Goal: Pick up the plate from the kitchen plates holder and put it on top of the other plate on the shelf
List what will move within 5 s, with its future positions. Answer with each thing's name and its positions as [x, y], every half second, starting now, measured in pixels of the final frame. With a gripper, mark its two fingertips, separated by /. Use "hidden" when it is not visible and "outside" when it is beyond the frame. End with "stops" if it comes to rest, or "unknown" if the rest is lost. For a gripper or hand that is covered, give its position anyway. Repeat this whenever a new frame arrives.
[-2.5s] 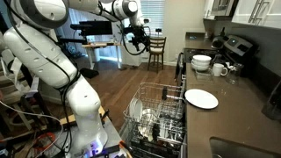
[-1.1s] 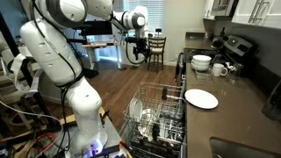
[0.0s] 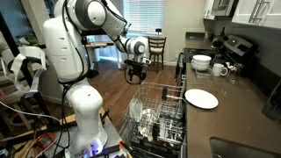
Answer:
gripper: [140, 84]/[131, 81] [140, 86]/[132, 83] [143, 94]/[134, 91] [145, 99]/[136, 96] [143, 104]/[137, 101] [143, 104]/[139, 102] [144, 103]/[140, 101] [142, 102]/[140, 101] [140, 101]/[138, 100] [143, 102]/[136, 98] [144, 102]/[136, 97]

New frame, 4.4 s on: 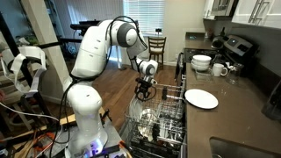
white plate: [138, 110] [138, 110] [138, 110] [138, 110] [138, 110] [138, 110] [138, 110] [138, 109] [139, 104] [141, 99] [145, 97]
gripper: [142, 102]/[136, 99] [144, 102]/[136, 97] [145, 102]/[137, 98] [144, 103]/[138, 100] [144, 103]/[138, 100] [142, 103]/[139, 102] [141, 103]/[139, 102] [139, 102]/[139, 101] [139, 96]/[139, 96] [141, 90]/[141, 90] [143, 89]/[142, 89]

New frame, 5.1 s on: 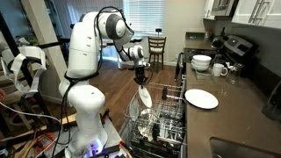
white plate: [145, 97] [148, 96] [154, 93] [160, 89] [159, 89] [156, 94] [156, 95] [156, 91] [157, 89] [160, 88] [164, 87]
gripper: [142, 89]/[142, 89] [144, 89]/[143, 89] [148, 86]/[147, 86] [154, 84]/[154, 84] [154, 82]/[154, 83] [150, 89]/[150, 89] [150, 89]/[150, 90] [151, 86]/[150, 86] [151, 84]/[151, 84] [152, 84]/[151, 85] [157, 83]/[157, 84]

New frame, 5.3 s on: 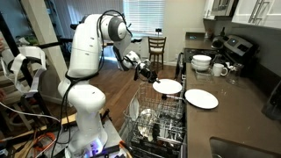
white plate: [167, 86] [171, 86] [172, 86] [177, 88] [182, 89] [187, 90] [191, 91] [191, 93] [194, 95] [196, 96] [199, 95]
gripper: [160, 83]/[160, 83] [164, 82]/[163, 83] [164, 83]/[164, 83] [168, 85]/[168, 85] [173, 84]/[173, 84] [178, 84]/[178, 85] [182, 86]/[182, 87] [181, 88]/[181, 88] [183, 89]/[182, 89] [186, 90]/[186, 90] [189, 89]/[188, 90]

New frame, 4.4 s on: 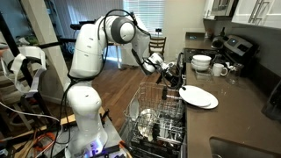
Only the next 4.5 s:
gripper: [186, 90]/[185, 90] [189, 89]/[188, 90] [189, 89]/[189, 90] [190, 90]/[189, 90] [191, 89]/[189, 90] [190, 87]/[187, 90] [190, 83]/[186, 87] [187, 81]/[182, 84] [175, 79]/[169, 82] [167, 79]/[160, 80]

